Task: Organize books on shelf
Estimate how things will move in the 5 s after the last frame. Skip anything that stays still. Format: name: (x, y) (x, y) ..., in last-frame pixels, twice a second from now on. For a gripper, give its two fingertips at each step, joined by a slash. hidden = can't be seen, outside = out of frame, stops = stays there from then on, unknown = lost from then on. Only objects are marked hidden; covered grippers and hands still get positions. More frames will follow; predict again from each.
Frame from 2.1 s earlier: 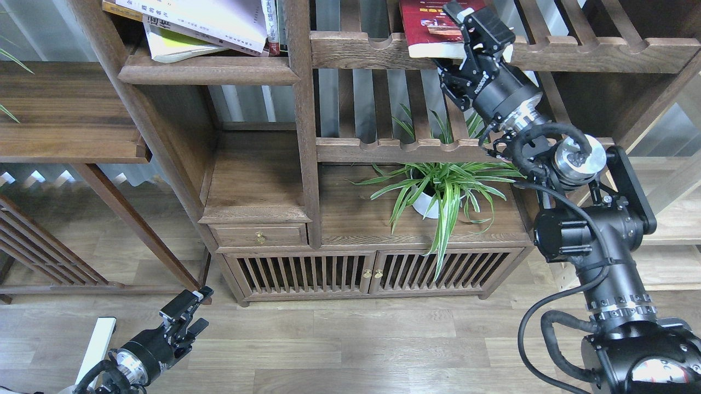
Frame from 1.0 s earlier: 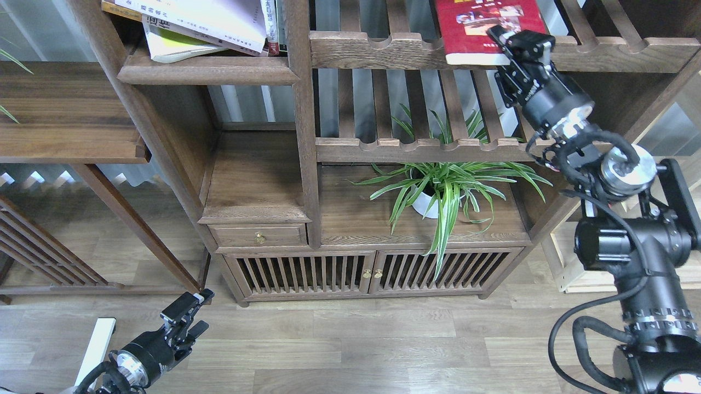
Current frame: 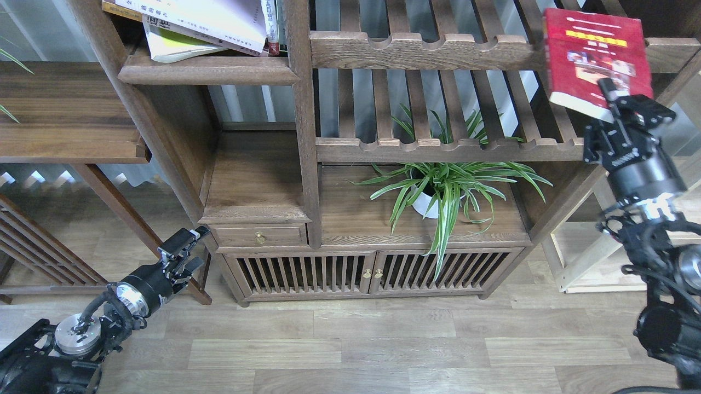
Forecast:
red book: (597, 65) (590, 112) (527, 193) (430, 269) (382, 293) (351, 303) (337, 312) (315, 325) (310, 331) stops
robot's left gripper: (192, 235)/(225, 258) (194, 227)/(227, 251) (204, 227)/(234, 253) (227, 261)/(255, 290) (260, 296)/(285, 330) (265, 309)/(292, 343) (254, 313)/(281, 345) (280, 313)/(305, 348) (293, 321)/(316, 354) (301, 320)/(320, 343) (292, 320)/(309, 340)
robot's right gripper: (592, 86)/(584, 87) (611, 128)/(601, 129) (538, 212)/(530, 216) (430, 288)/(423, 295) (395, 296)/(388, 305) (357, 313)/(349, 323) (350, 320)/(342, 330) (327, 333)/(318, 344) (321, 347)/(312, 358) (321, 337)/(312, 349) (319, 339)/(310, 351)

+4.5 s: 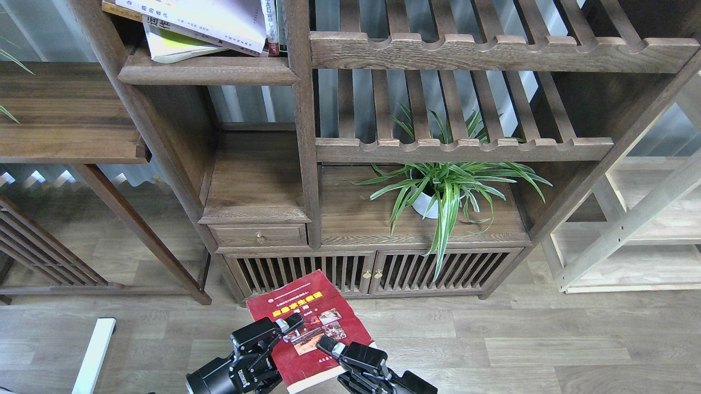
red book: (309, 331) (308, 331) (307, 326) (309, 326) (309, 321) (303, 308) (297, 298) (280, 283) (251, 253) (220, 217) (177, 132)
robot's left gripper: (301, 320)/(320, 342) (292, 320)/(308, 339) (281, 313)/(293, 328) (278, 308)/(294, 330) (285, 308)/(296, 323) (282, 308)/(290, 318) (278, 295)/(281, 298) (262, 293)/(265, 296) (243, 279)/(245, 282) (192, 228)/(195, 231) (152, 143)/(155, 148)
robot's right gripper: (321, 337)/(312, 349) (319, 339)/(310, 351) (317, 337)/(308, 350) (303, 354)/(294, 367) (298, 353)/(289, 367) (297, 346)/(288, 360) (297, 344)/(287, 360) (379, 298)/(360, 315) (405, 305)/(384, 321) (423, 312)/(401, 326) (431, 313)/(408, 327)

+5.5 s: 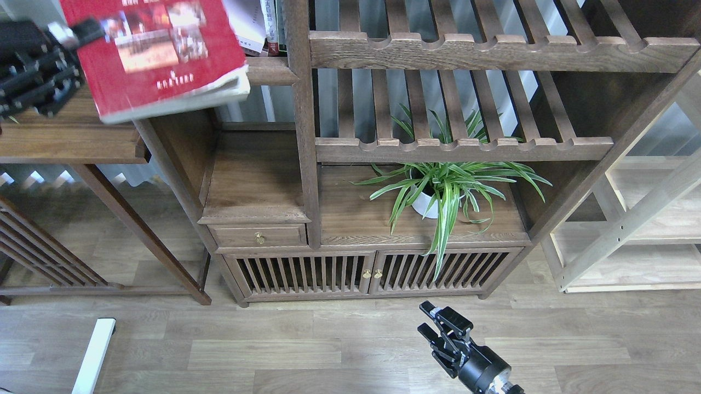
red book: (153, 46) (127, 21) (105, 0) (147, 0) (159, 0) (189, 0) (209, 0) (211, 0) (183, 0) (200, 2) (212, 5)
robot's left gripper: (116, 27)/(119, 31) outside outside outside outside outside outside outside outside outside outside/(192, 7)
robot's right gripper: (432, 310)/(409, 324) (445, 304)/(421, 317) (443, 297)/(420, 310) (460, 300)/(435, 312) (479, 293)/(452, 303) (486, 292)/(460, 301) (503, 295)/(475, 304) (511, 297)/(482, 305) (515, 296)/(486, 304) (515, 295)/(486, 302) (525, 301)/(496, 308)

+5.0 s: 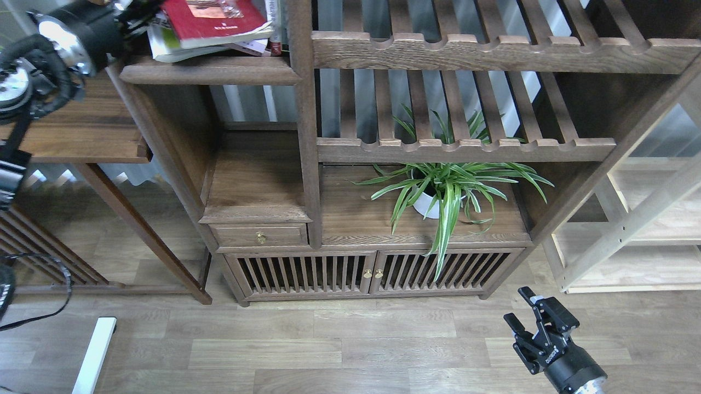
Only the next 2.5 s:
robot's left gripper: outside/(190, 6) outside/(166, 16) outside/(142, 46) (109, 100)/(152, 141) (149, 172)/(187, 201) (169, 174)/(209, 200)
robot's right gripper: (525, 301)/(496, 308) (529, 301)/(497, 308) (514, 292)/(480, 304) (487, 250)/(453, 270) (485, 202)/(449, 227) (514, 151)/(473, 178)

